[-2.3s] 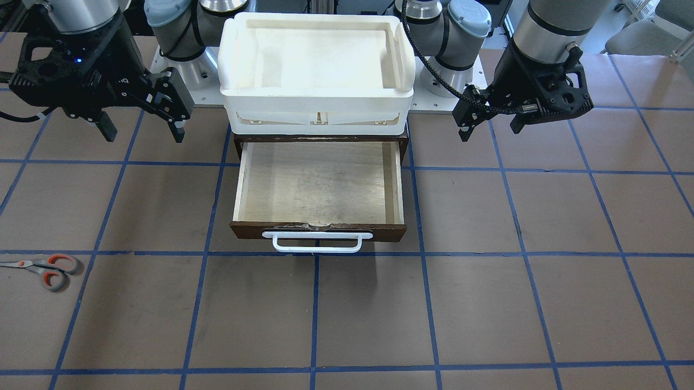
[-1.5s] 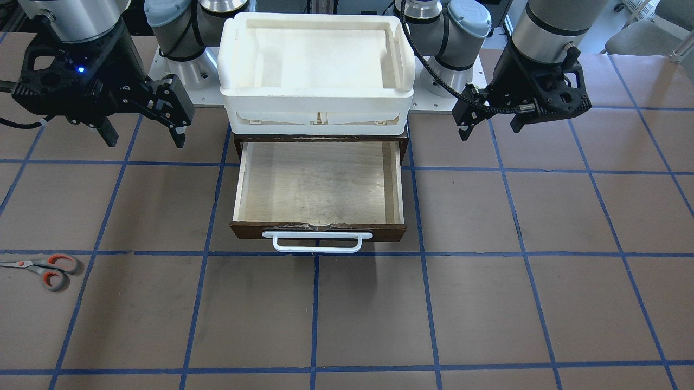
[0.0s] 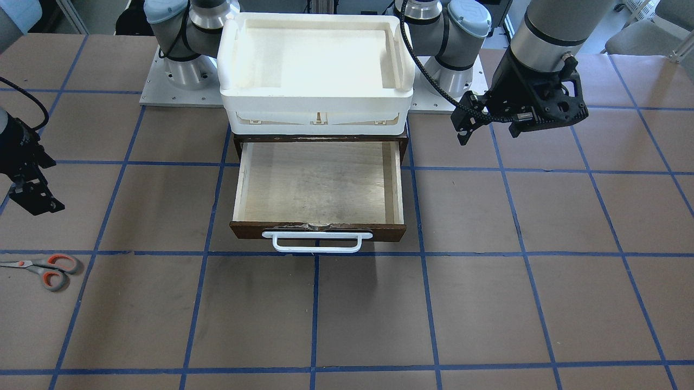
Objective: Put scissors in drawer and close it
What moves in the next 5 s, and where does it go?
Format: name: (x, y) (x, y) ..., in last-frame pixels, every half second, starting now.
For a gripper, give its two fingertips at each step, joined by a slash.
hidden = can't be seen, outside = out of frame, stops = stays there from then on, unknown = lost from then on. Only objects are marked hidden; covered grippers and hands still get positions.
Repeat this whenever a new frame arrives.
robot's right gripper: (58, 208)/(50, 167) (19, 242)/(28, 200) (17, 270)/(31, 229) (21, 283)/(38, 243) (20, 281)/(35, 242) (26, 282)/(40, 244) (30, 278)/(41, 250) (29, 276)/(38, 251) (29, 272)/(35, 255) stops

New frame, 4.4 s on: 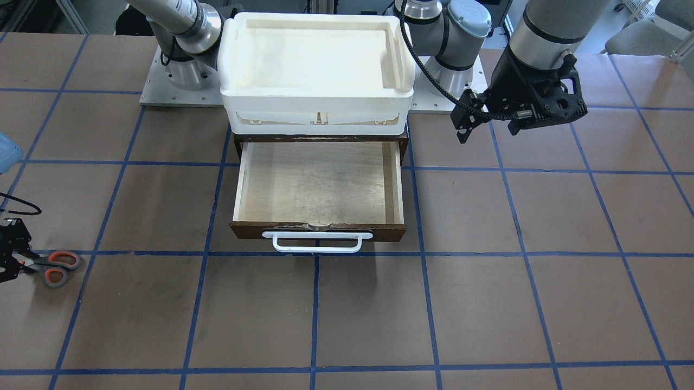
scissors with orange and grey handles: (38, 266) (39, 268) (44, 268) (64, 262) (83, 255) (161, 230) (223, 213) (264, 205) (304, 197) (322, 193) (325, 190)
robot's right gripper: (30, 270)/(35, 257) (30, 271)/(35, 259) (29, 274)/(34, 262) (35, 275)/(40, 263) (70, 261)/(75, 248) (139, 232)/(143, 218) (236, 208)/(239, 195) (291, 195)/(294, 183) (303, 196)/(306, 184) (314, 192)/(317, 180) (315, 189)/(317, 177)

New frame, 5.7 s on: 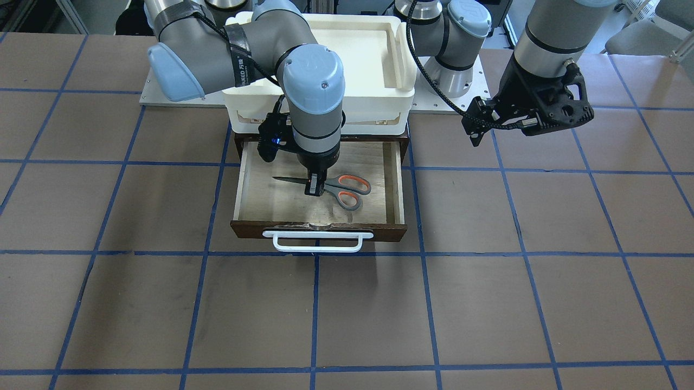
robot's left gripper: (523, 127)/(475, 138) (524, 123)/(476, 134) (519, 125)/(472, 135) (500, 132)/(455, 139) (500, 139)/(453, 142) (498, 169)/(448, 169) (467, 198)/(414, 195) (410, 232)/(360, 227) (372, 259)/(325, 256) (365, 264)/(320, 261) (366, 254)/(322, 252)
robot's right gripper: (319, 187)/(321, 175) (320, 187)/(322, 174) (325, 191)/(329, 167) (322, 199)/(326, 175) (251, 199)/(252, 171) (166, 176)/(152, 138) (164, 168)/(128, 136) (146, 153)/(85, 139) (154, 124)/(89, 121) (156, 150)/(91, 148) (155, 155)/(90, 152)

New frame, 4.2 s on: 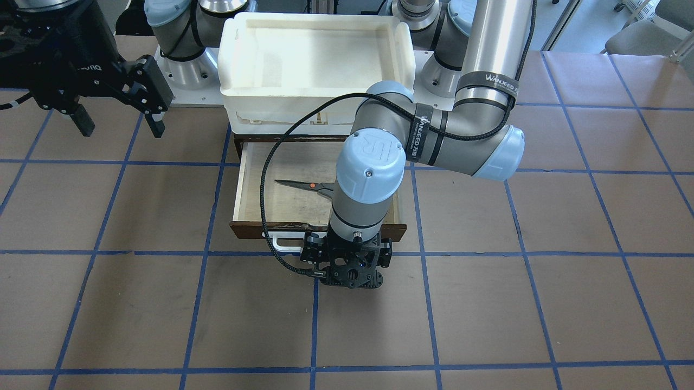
scissors with orange and grey handles: (330, 193) (330, 190) (330, 188) (330, 185) (330, 178) (331, 171) (331, 163) (332, 156) hidden hidden hidden
wooden drawer with white handle: (319, 193) (319, 190) (320, 188) (320, 185) (321, 177) (321, 169) (322, 160) (322, 152) (322, 147) (322, 143) (322, 139)
robot's left gripper: (366, 263)/(321, 261) (366, 259)/(321, 257) (366, 251)/(322, 251) (367, 241)/(323, 242) (368, 233)/(324, 234) (370, 222)/(326, 223) (369, 208)/(327, 209) (369, 193)/(328, 197) (368, 186)/(328, 192) (368, 181)/(329, 188) (369, 175)/(330, 182)
robot's right gripper: (159, 133)/(94, 132) (155, 154)/(89, 151) (156, 155)/(91, 152) (155, 154)/(90, 152) (153, 154)/(88, 152) (153, 155)/(87, 153) (147, 156)/(81, 153) stops

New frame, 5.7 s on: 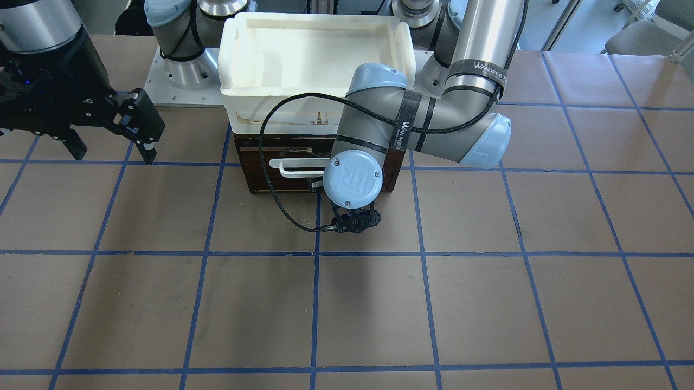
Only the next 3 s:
robot's left gripper: (366, 166)/(327, 174) (366, 159)/(328, 168) (367, 155)/(328, 164) (369, 159)/(330, 168) (388, 193)/(346, 205) (458, 221)/(409, 227) (547, 186)/(488, 188)

